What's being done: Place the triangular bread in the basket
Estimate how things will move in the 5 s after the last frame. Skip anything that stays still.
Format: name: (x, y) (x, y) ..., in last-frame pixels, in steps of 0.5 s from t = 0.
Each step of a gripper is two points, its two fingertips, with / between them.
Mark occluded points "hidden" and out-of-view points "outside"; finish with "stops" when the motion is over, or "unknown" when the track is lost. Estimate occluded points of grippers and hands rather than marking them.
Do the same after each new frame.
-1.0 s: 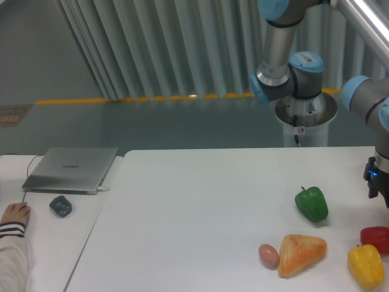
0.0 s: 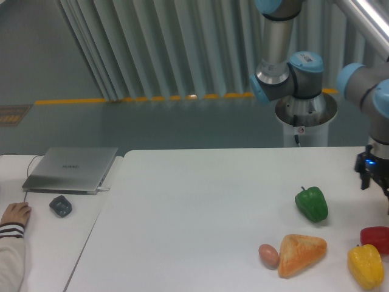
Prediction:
triangular bread: (301, 255) (301, 255) (301, 255) (301, 255) (301, 255) (312, 248) (336, 231) (359, 214) hidden hidden hidden
gripper: outside/(362, 187) (350, 226)/(326, 204) (319, 244)/(300, 219) (314, 253)/(298, 228) (313, 259)/(298, 234) (309, 251)/(304, 245) (324, 231)/(320, 227) (367, 208)/(361, 205) outside outside outside

